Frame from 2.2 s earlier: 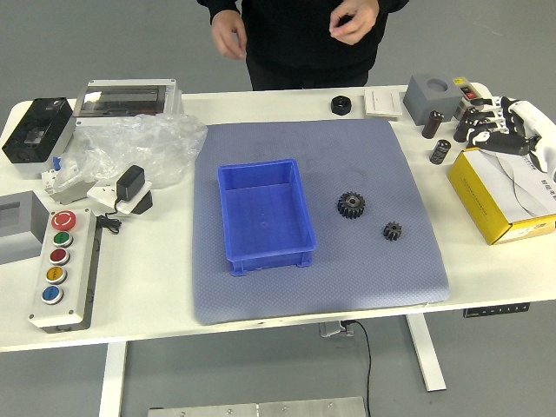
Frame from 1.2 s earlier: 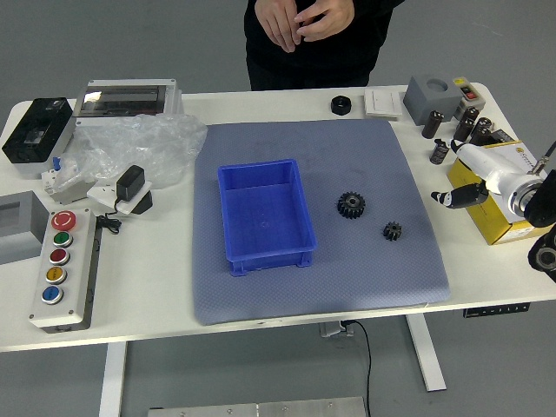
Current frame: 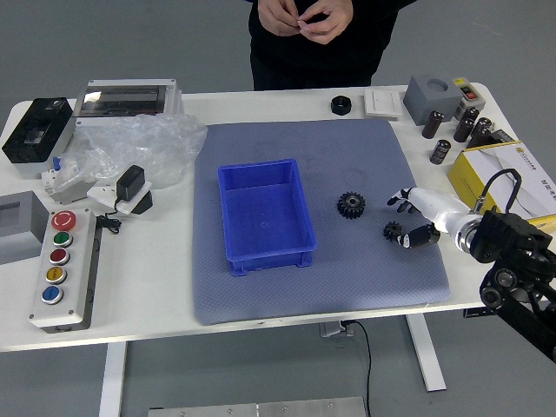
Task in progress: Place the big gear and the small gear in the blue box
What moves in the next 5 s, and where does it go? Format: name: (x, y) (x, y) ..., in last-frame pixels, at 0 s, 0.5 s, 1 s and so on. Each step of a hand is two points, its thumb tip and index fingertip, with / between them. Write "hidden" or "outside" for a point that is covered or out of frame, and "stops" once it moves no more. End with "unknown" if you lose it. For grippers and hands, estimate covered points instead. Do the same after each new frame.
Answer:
small black gear: (393, 231) (393, 231) (393, 231) (393, 231) (393, 232) (394, 232) (396, 229) (397, 226) (399, 188) (350, 167) (296, 175)
white and black robot hand: (393, 237)/(387, 203) (393, 238)/(386, 203) (391, 240)/(385, 206) (392, 242)/(387, 219) (393, 242)/(386, 221) (395, 241)/(388, 221) (396, 237)/(390, 219) (397, 233)/(392, 216) (397, 195)/(393, 178) (349, 176)/(344, 158) (296, 185)/(290, 166)
human hand on the left: (297, 17)/(300, 26) (295, 31)/(297, 39) (288, 36)/(291, 48) (288, 33)/(290, 46) (290, 32)/(287, 50) (288, 33)/(285, 66) (296, 25)/(295, 68) (308, 15)/(307, 66) (289, 49)/(295, 60) (261, 68)/(259, 77) (266, 63)/(263, 70)
human hand on the right: (299, 19)/(301, 26) (294, 23)/(297, 30) (288, 25)/(290, 34) (284, 28)/(287, 36) (285, 13)/(281, 44) (285, 30)/(284, 62) (291, 22)/(293, 64) (298, 7)/(303, 63) (321, 56)/(319, 76) (341, 95)/(337, 110) (346, 96)/(340, 113)

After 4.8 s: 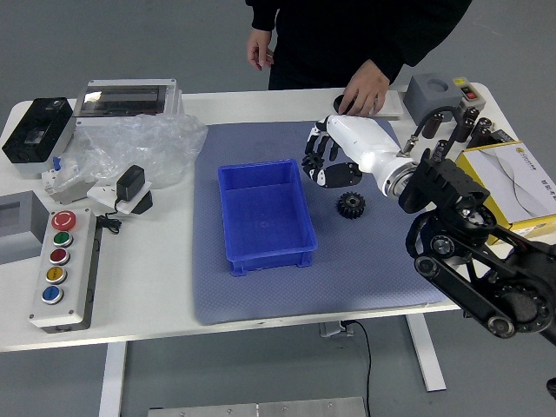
small black gear: (312, 163) (272, 194) (273, 210) (285, 232) stops
big black gear: (351, 205) hidden hidden (351, 205) (351, 205) (351, 205) (351, 205) (351, 205) (351, 204) (352, 193) (353, 166)
white and black robot hand: (312, 173)/(307, 154) (272, 202)/(266, 184) (269, 210)/(263, 184) (277, 198)/(280, 152) (331, 187)/(336, 145) (346, 212)/(345, 169) (348, 216)/(342, 178) (350, 218)/(341, 187) (350, 218)/(342, 192) (351, 206)/(343, 180) (352, 181)/(344, 153)
human hand on the left: (261, 64)/(260, 70) (274, 62)/(267, 69) (277, 67)/(272, 73) (277, 70)/(272, 76) (264, 84)/(258, 95) (225, 127)/(211, 164) (228, 149)/(218, 179) (237, 131)/(233, 159) (246, 72)/(248, 94) (240, 48)/(247, 56) (241, 36)/(248, 43)
human hand on the right: (344, 97)/(339, 113) (348, 95)/(341, 113) (354, 97)/(346, 114) (361, 95)/(353, 111) (366, 92)/(362, 112) (360, 83)/(364, 102) (350, 79)/(359, 96) (344, 80)/(352, 96) (343, 89)/(343, 105) (342, 98)/(341, 113) (344, 103)/(350, 116)

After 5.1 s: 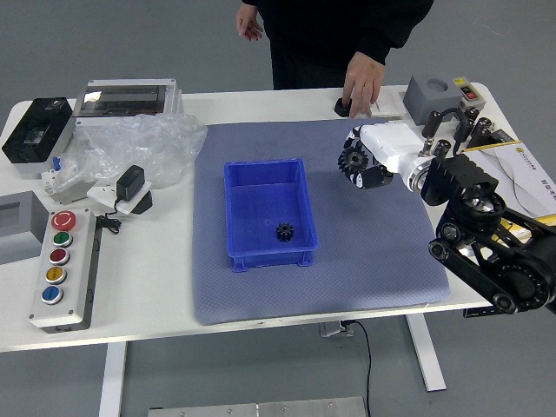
small black gear: (285, 232) (285, 232) (285, 232) (290, 235) (290, 235) (302, 233) (315, 232) (327, 231) (339, 229) (351, 228) (364, 227)
big black gear: (353, 161) (299, 163) (273, 189) (270, 222) (270, 222) (280, 217) (290, 213) (301, 209) (311, 205) (321, 201) (331, 197)
white and black robot hand: (352, 175)/(344, 148) (301, 181)/(289, 149) (275, 205)/(264, 173) (270, 202)/(268, 150) (305, 177)/(310, 122) (316, 181)/(321, 129) (328, 184)/(332, 136) (340, 187)/(344, 143) (351, 191)/(355, 151) (363, 194)/(366, 158) (374, 197)/(377, 165)
human hand on the left: (242, 34)/(248, 40) (246, 22)/(253, 29) (244, 17)/(251, 25) (237, 30)/(244, 37) (229, 46)/(228, 54) (230, 62)/(228, 71) (230, 79)/(227, 89) (230, 95)/(226, 106) (231, 112)/(226, 124) (231, 128)/(225, 141) (231, 144)/(224, 159)
human hand on the right: (345, 104)/(352, 116) (342, 102)/(347, 114) (337, 94)/(342, 104) (334, 95)/(349, 111) (334, 94)/(345, 113) (339, 91)/(349, 110) (344, 89)/(353, 107) (348, 87)/(357, 104) (353, 84)/(361, 100) (357, 82)/(365, 97) (362, 80)/(369, 94)

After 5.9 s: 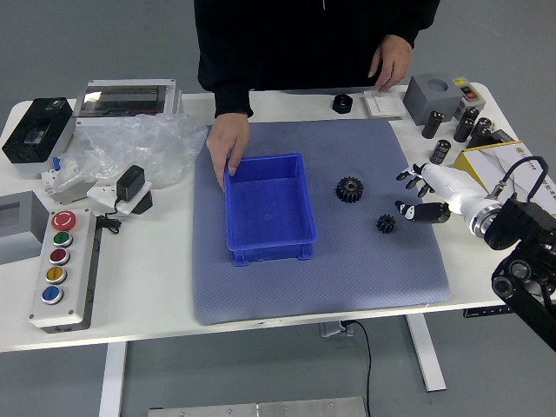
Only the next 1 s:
white and black robot hand: (395, 203)/(397, 178) (386, 224)/(382, 198) (385, 233)/(377, 208)
human hand on the left: (232, 174)/(223, 190) (228, 129)/(211, 161) (242, 59)/(242, 68)
human hand on the right: (370, 76)/(376, 89) (366, 74)/(370, 86) (337, 102)/(345, 109)

